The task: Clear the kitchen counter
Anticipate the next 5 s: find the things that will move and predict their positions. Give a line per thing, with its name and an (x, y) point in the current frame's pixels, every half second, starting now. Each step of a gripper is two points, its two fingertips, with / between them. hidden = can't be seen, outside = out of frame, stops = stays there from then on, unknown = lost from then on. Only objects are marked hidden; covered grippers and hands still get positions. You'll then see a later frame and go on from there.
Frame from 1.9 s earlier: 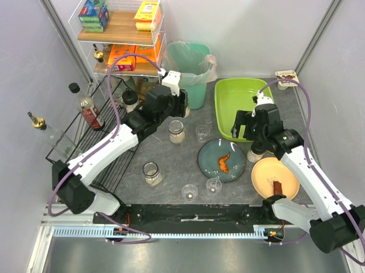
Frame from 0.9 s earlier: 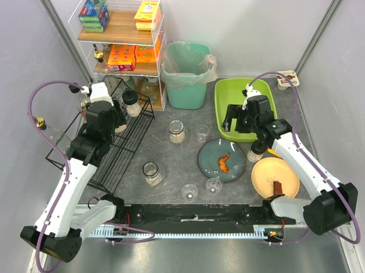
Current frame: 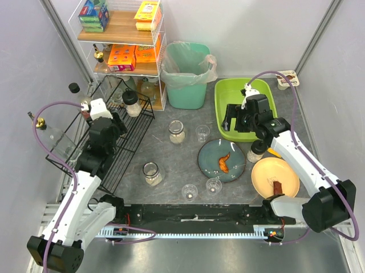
robot's left gripper: (106, 123)/(119, 119) (99, 123)/(119, 116) (112, 96)/(134, 95) (171, 108)/(186, 118) (219, 134)/(231, 147) (251, 142)/(260, 158) (257, 140)/(267, 155) (255, 137)/(266, 153) (252, 136)/(264, 152) (254, 137)/(266, 152) (254, 142)/(263, 154)
robot's right gripper: (223, 125)/(241, 125) (222, 123)/(241, 123) (223, 123)/(242, 123) (236, 118)/(256, 121) (254, 97)/(276, 102) (265, 97)/(289, 100) (265, 101)/(289, 103) (265, 102)/(290, 105) (264, 104)/(288, 107) (263, 106)/(287, 109) (264, 107)/(288, 110)

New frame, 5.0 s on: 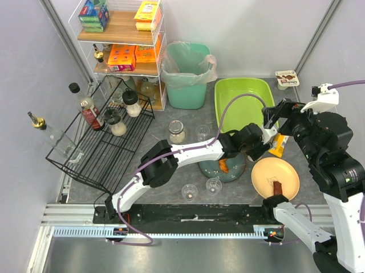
black-lidded spice shaker: (255, 151) (255, 151) (246, 138) hidden hidden (109, 138) hidden (102, 145) hidden (98, 144) (98, 144)
robot's left gripper: (255, 143)/(263, 154) (253, 144)/(260, 154) (240, 129)/(250, 139) (185, 118)/(198, 125) (127, 119)/(142, 119) (98, 134)/(113, 130) (92, 145)/(105, 139) (90, 146)/(105, 138) (83, 141)/(105, 130) (100, 121)/(122, 118) (112, 123)/(132, 124)
robot's right gripper: (264, 107)/(288, 111) (263, 107)/(287, 110) (261, 104)/(284, 108) (251, 104)/(273, 108) (241, 103)/(262, 107) (238, 102)/(258, 107) (237, 104)/(257, 108) (235, 107)/(255, 110) (228, 112)/(247, 113) (177, 169)/(188, 152) (155, 184)/(163, 165)

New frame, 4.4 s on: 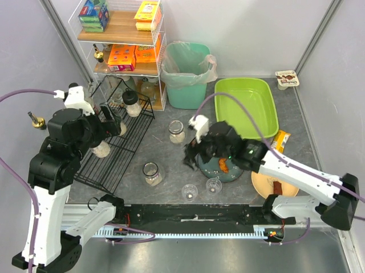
open glass jar with grains: (152, 173) (152, 172) (151, 171) (151, 168) hidden (151, 168) (151, 168) (152, 167) (151, 165) (149, 165) (146, 168)
robot's left gripper: (97, 122)/(119, 118) (111, 123)/(132, 123) (112, 129)/(132, 130) (112, 131)/(131, 132) (114, 128)/(133, 130) (113, 125)/(133, 126) (105, 119)/(126, 121) (90, 112)/(113, 114) (96, 112)/(118, 115) (99, 114)/(121, 116) (101, 114)/(123, 117)
robot's right gripper: (182, 162)/(195, 147) (156, 183)/(165, 164) (146, 178)/(156, 160) (145, 164)/(158, 156) (144, 156)/(160, 154) (146, 165)/(165, 157) (154, 164)/(162, 145) (157, 174)/(156, 156) (152, 174)/(150, 157) (146, 170)/(151, 154) (137, 174)/(148, 159)

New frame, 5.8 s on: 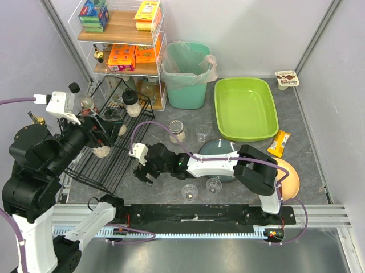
open glass jar with grains: (141, 170) (141, 170) (141, 168) (134, 167) (128, 166) (123, 166) (117, 165) (114, 165) (113, 165) stops
robot's left gripper: (101, 116)/(123, 118) (101, 116)/(123, 118) (101, 116)/(123, 118) (96, 115)/(119, 118) (94, 115)/(117, 119) (94, 116)/(116, 120) (94, 117)/(116, 121) (91, 118)/(114, 122) stops
robot's right gripper: (140, 179)/(148, 161) (141, 178)/(149, 161) (141, 175)/(149, 161) (135, 174)/(142, 159) (128, 174)/(135, 159) (124, 175)/(131, 160) (116, 171)/(125, 157) (113, 172)/(123, 157) (112, 171)/(123, 156) (110, 172)/(121, 157) (114, 171)/(126, 156)

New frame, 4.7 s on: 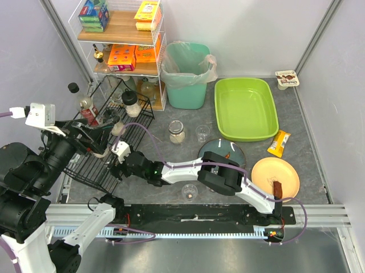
open glass jar with grains: (177, 131) (177, 131) (177, 131) (177, 131) (177, 131) (177, 131) (176, 132) (176, 132) (174, 134) (160, 148) (157, 155)
robot's left gripper: (89, 117)/(112, 121) (89, 117)/(112, 121) (90, 118)/(113, 121) (90, 118)/(114, 122) (90, 118)/(114, 122) (90, 118)/(114, 122) (97, 119)/(120, 123) (113, 115)/(133, 122) (120, 115)/(139, 124) (123, 118)/(141, 127) (122, 120)/(140, 129)
robot's right gripper: (111, 171)/(123, 156) (115, 174)/(127, 160) (127, 172)/(130, 168) (124, 167)/(125, 165) (122, 167)/(123, 165) (123, 168)/(126, 163) (142, 159)/(156, 143) (173, 134)/(186, 120) (170, 139)/(179, 126) (159, 148)/(168, 136) (155, 162)/(165, 147)

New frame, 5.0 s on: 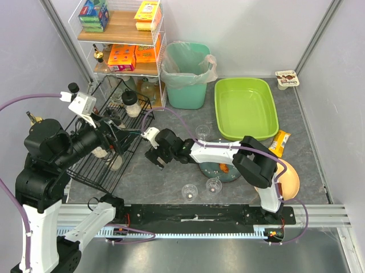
open glass jar with grains: (157, 156) (156, 159) (155, 157) (153, 157) (148, 153) (141, 149) (136, 147) (135, 146) (134, 144) (130, 142) (130, 142)
robot's left gripper: (123, 120)/(140, 129) (122, 121)/(140, 129) (122, 120)/(140, 129) (121, 120)/(139, 129) (114, 119)/(133, 129) (111, 120)/(130, 130) stops
robot's right gripper: (156, 163)/(166, 148) (155, 168)/(163, 152) (151, 165)/(160, 149) (151, 166)/(159, 151) (149, 162)/(157, 148) (138, 155)/(147, 141) (136, 154)/(145, 140) (134, 151)/(143, 137) (132, 148)/(142, 135) (128, 144)/(138, 131) (128, 144)/(139, 130)

